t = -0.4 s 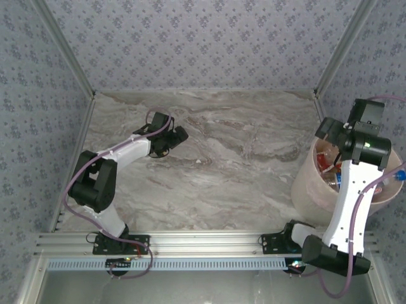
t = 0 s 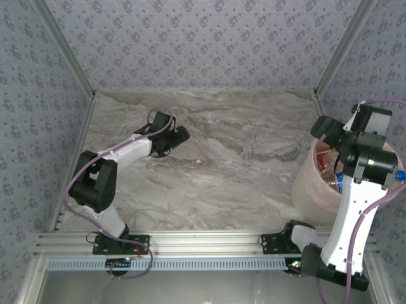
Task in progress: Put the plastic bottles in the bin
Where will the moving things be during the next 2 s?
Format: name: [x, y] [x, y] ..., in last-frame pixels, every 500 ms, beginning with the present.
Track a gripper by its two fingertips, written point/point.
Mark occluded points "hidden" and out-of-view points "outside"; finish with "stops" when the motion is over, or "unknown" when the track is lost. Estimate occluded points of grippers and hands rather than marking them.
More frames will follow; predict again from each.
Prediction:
robot's left gripper: [168, 148]/[185, 137] [146, 137]/[163, 125] [107, 149]/[127, 135] [105, 149]/[127, 141] [108, 143]/[130, 139]
robot's right gripper: [322, 126]/[350, 141] [259, 121]/[284, 121] [242, 142]/[264, 137] [262, 144]/[284, 143] [262, 142]/[283, 141]

